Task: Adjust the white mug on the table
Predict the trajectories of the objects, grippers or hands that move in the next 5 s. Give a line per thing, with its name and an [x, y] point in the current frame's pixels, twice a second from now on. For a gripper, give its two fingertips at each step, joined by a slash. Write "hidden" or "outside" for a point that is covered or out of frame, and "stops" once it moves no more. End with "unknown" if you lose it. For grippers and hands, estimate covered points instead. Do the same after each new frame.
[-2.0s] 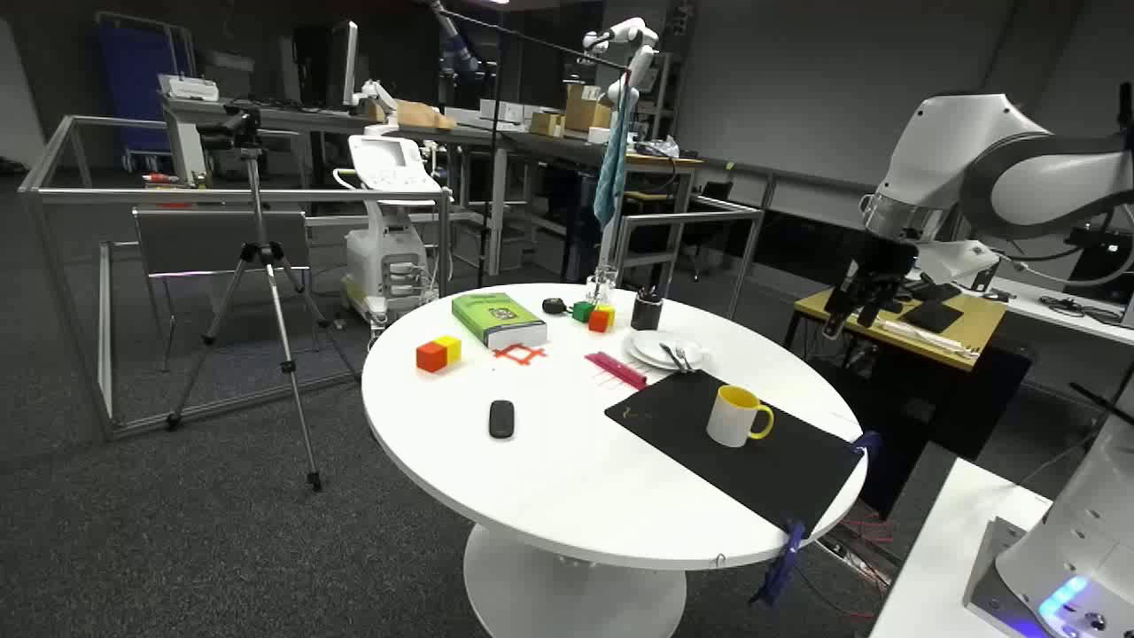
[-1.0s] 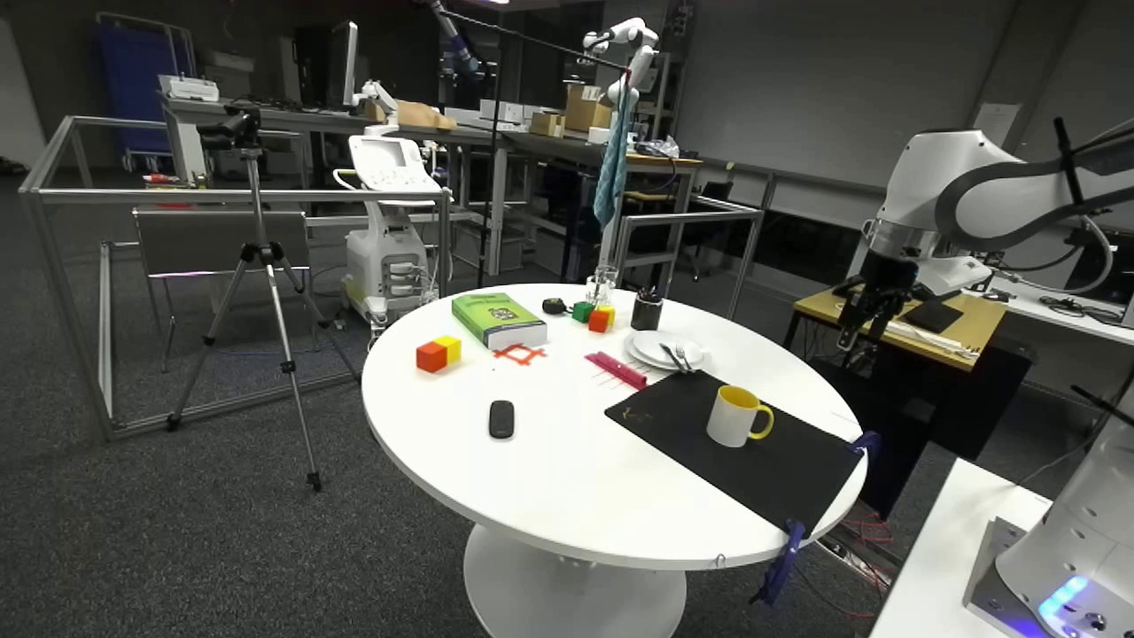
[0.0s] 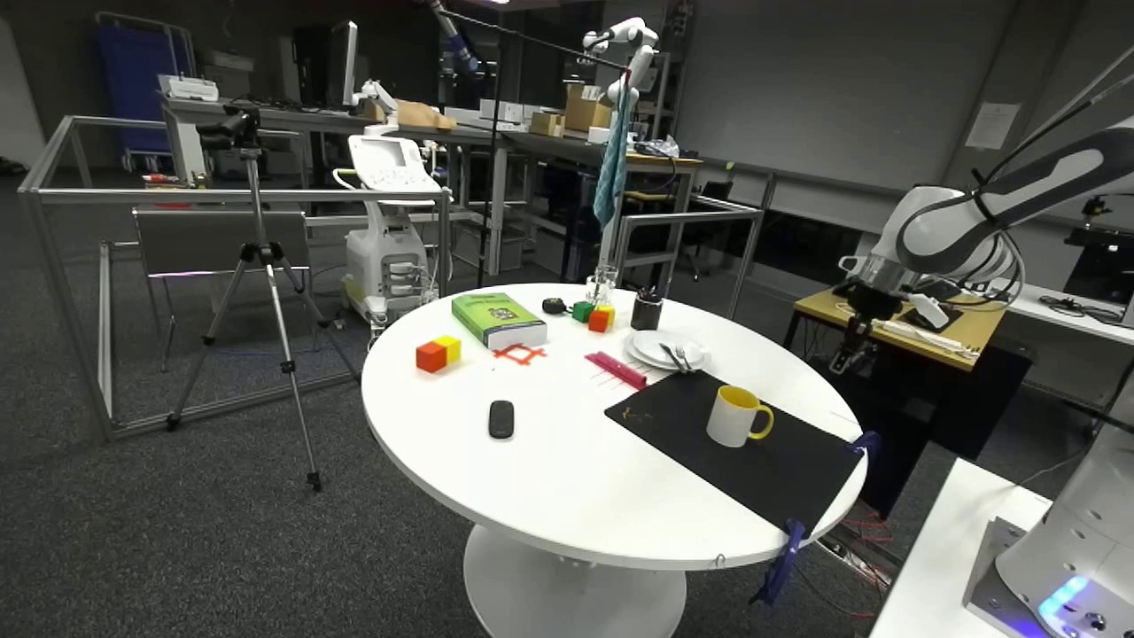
gripper: [836, 358]/[834, 370] [827, 373]/[830, 387] [825, 374]/[830, 388] [807, 371]/[815, 390] [785, 376]/[793, 395] [781, 385]/[793, 406] [779, 394]/[790, 415] [771, 378]/[779, 402] [762, 380]/[771, 405] [760, 392]/[769, 419] [754, 404]/[760, 422]

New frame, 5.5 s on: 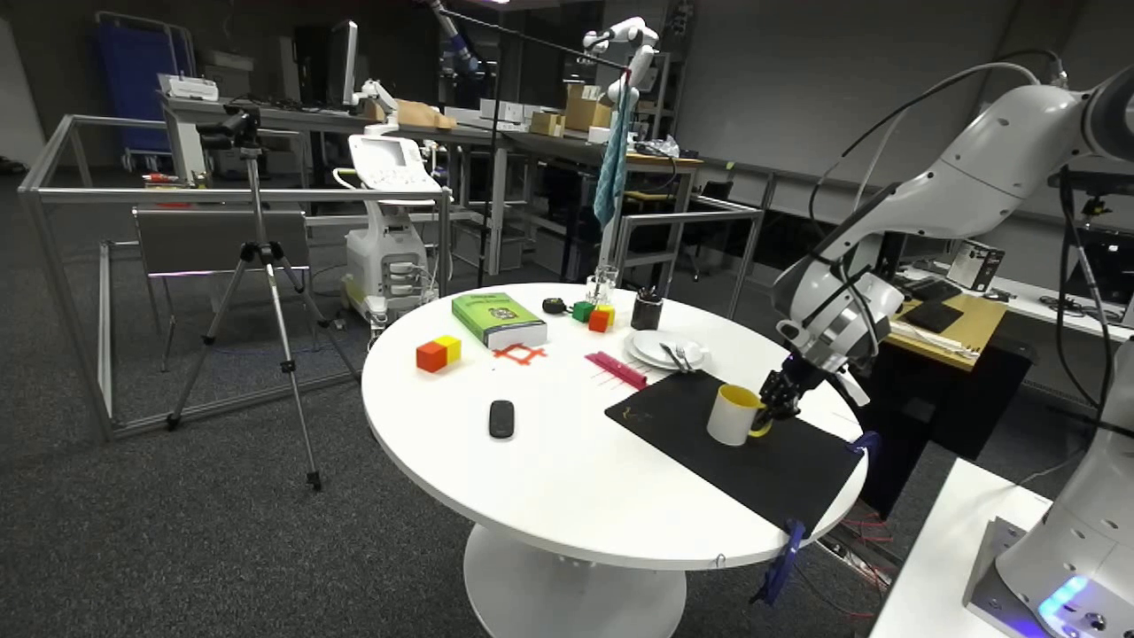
gripper: [756, 420]/[758, 424] [753, 417]/[754, 420] [748, 410]/[749, 413] [744, 412]/[746, 414] [736, 403]/[739, 406] [731, 399]/[734, 401] [730, 400]/[732, 403] [726, 402]/[729, 405] [721, 396]/[738, 410] [720, 386]/[751, 411] [729, 366]/[762, 390]

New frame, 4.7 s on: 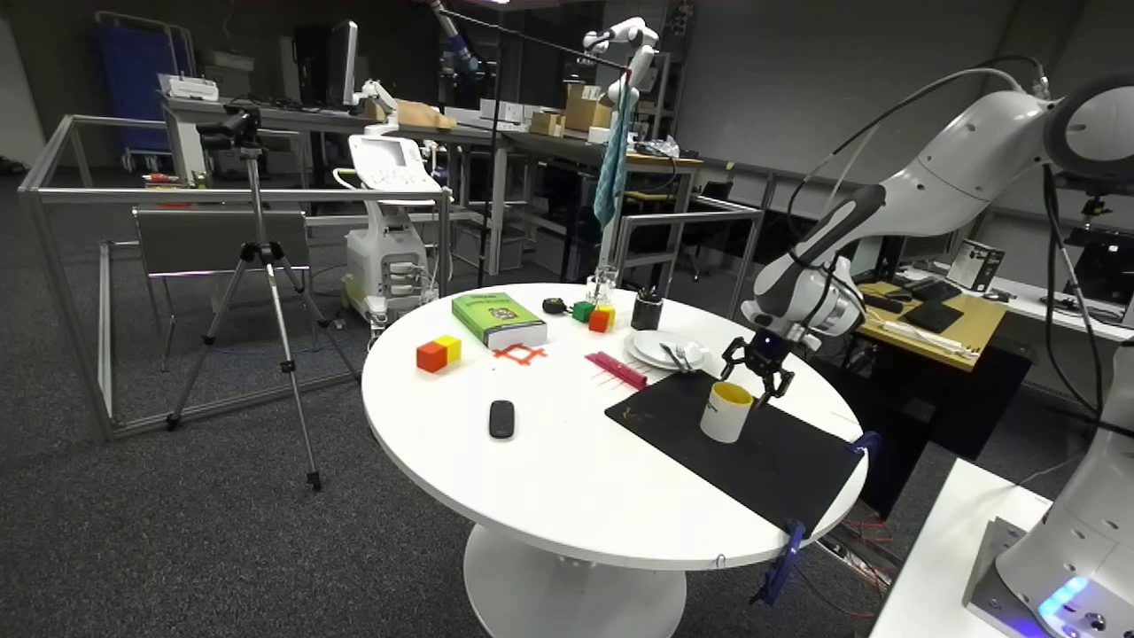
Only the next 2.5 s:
gripper: [724, 381]/[757, 405] [733, 349]/[764, 373] [750, 322]/[776, 346] [776, 329]/[800, 351] [801, 322]/[820, 337] [809, 325]/[827, 340]

